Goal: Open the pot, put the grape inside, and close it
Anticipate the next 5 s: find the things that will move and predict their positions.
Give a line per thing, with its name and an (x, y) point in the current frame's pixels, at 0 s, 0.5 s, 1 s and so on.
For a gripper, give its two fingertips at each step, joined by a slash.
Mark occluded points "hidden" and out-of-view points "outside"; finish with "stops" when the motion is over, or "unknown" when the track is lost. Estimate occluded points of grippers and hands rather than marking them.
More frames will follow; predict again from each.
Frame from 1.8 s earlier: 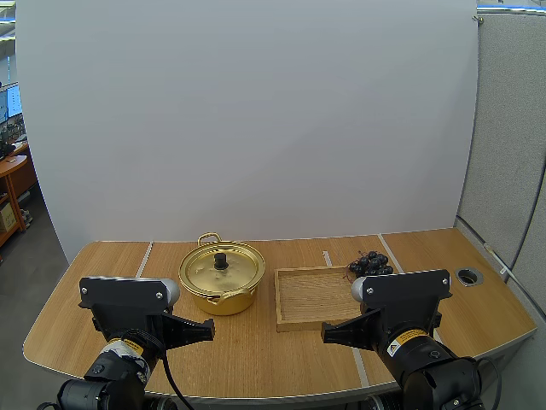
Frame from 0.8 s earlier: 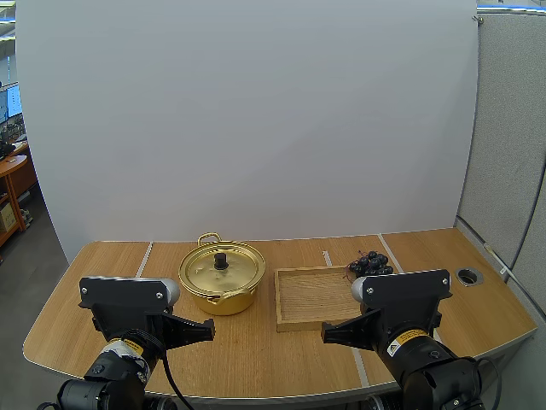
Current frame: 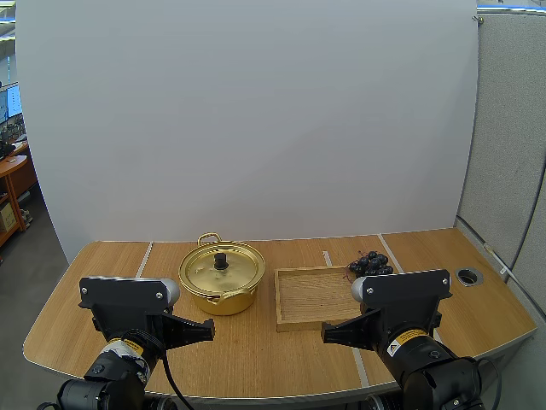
robot's left gripper: (168, 299)/(168, 299) (168, 299)/(168, 299) (168, 299)/(168, 299) (168, 299)/(168, 299) (142, 218)/(142, 218) (109, 159)/(109, 159) (114, 165)/(114, 165) (138, 147)/(138, 147) (163, 177)/(163, 177) (169, 204)/(175, 204) (152, 204)/(194, 211)
robot's right gripper: (368, 308)/(368, 308) (368, 308)/(368, 308) (368, 308)/(368, 308) (368, 308)/(368, 308) (386, 214)/(386, 214) (401, 178)/(401, 178) (412, 158)/(412, 158) (390, 179)/(390, 179) (373, 209)/(373, 209) (354, 223)/(381, 223) (344, 223)/(390, 222)

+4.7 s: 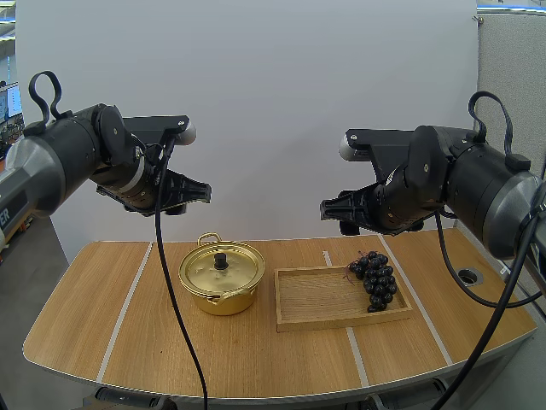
gold pot lid with black knob: (221, 267) (221, 267) (221, 267) (221, 267) (221, 267) (221, 267) (221, 267) (221, 267) (221, 267) (221, 267) (221, 254)
robot's left gripper: (160, 203)/(184, 205) (153, 202)/(194, 213) (176, 217)/(208, 235) (196, 226)/(221, 243) (215, 238)/(237, 254) (212, 247)/(233, 263) (212, 249)/(233, 265) (212, 249)/(233, 265) (213, 253)/(233, 269) (213, 257)/(233, 272) (220, 257)/(227, 263)

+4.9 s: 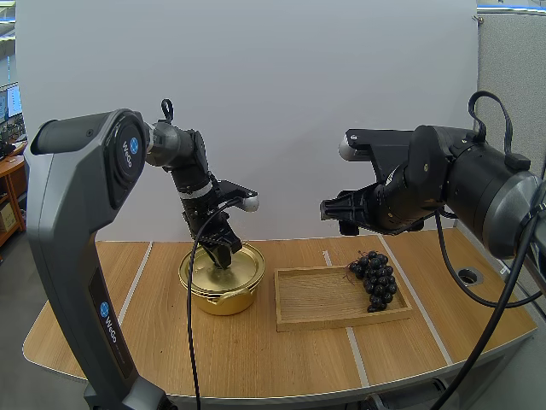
gold pot lid with black knob: (221, 266) (220, 204) (192, 89) (169, 27) (157, 1) stops
robot's left gripper: (220, 260)/(227, 266) (218, 194)/(226, 200) (185, 68)/(197, 76) outside outside stops
robot's right gripper: (344, 224)/(390, 223) (344, 224)/(390, 223) (344, 224)/(390, 223) (344, 224)/(390, 223) (365, 247)/(408, 248) (375, 259)/(412, 263) (372, 264)/(407, 267) (364, 277)/(398, 280) (362, 288)/(395, 290) stops

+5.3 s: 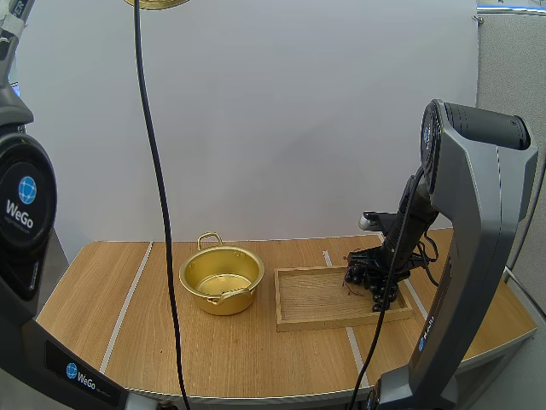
bunch of dark grapes: (375, 280) (374, 247) (367, 211) (329, 180) (257, 206) (229, 235) (226, 234) (226, 248) (225, 265) (223, 272) (222, 275)
robot's right gripper: (367, 288)/(389, 290) (368, 267)/(390, 268) (364, 218)/(387, 221) (321, 173)/(343, 176) (244, 213)/(265, 209) (221, 242)/(242, 236) (217, 237)/(237, 232) (217, 253)/(235, 247) (219, 268)/(235, 262) (217, 282)/(233, 275) (220, 291)/(236, 283)

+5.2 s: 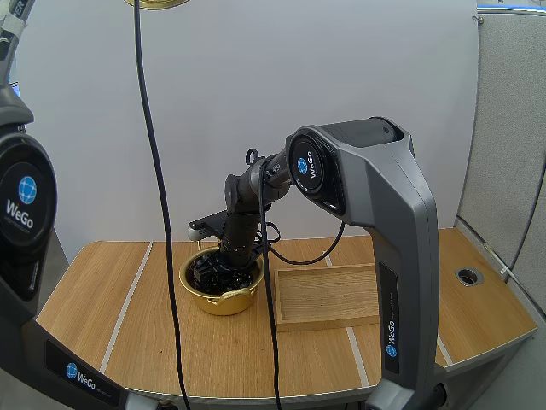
robot's right gripper: (220, 291)/(236, 283) (220, 291)/(236, 283) (209, 291)/(237, 278) (200, 249)/(231, 236) (202, 200)/(236, 186) (222, 182)/(260, 166) (251, 189)/(293, 170) (298, 225)/(300, 224) (317, 252)/(317, 252) (322, 280)/(322, 280) (316, 283)/(316, 283)

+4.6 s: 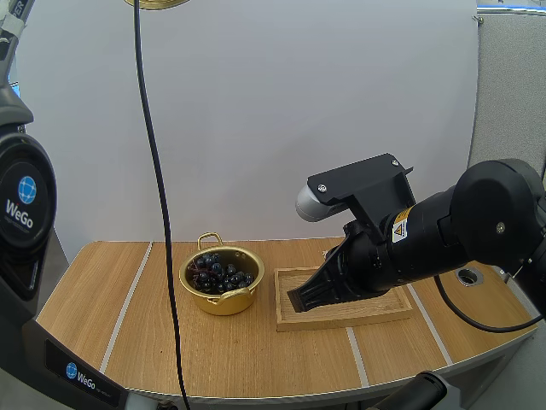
gold pot lid with black knob: (157, 1) (158, 2) (160, 4) (170, 22) (186, 62) (200, 145) (207, 212) (211, 235) (216, 256) (219, 256) (220, 261)
robot's left gripper: outside outside outside outside (183, 49)/(197, 56) (199, 139)/(211, 146) (203, 195)/(213, 202) (208, 223)/(217, 230) (214, 246)/(222, 253) (217, 248)/(225, 254) (222, 254)/(230, 260)
robot's right gripper: (322, 280)/(322, 280) (316, 283)/(316, 283) (313, 273)/(313, 273) (311, 269)/(311, 269) (311, 268)/(311, 268) stops

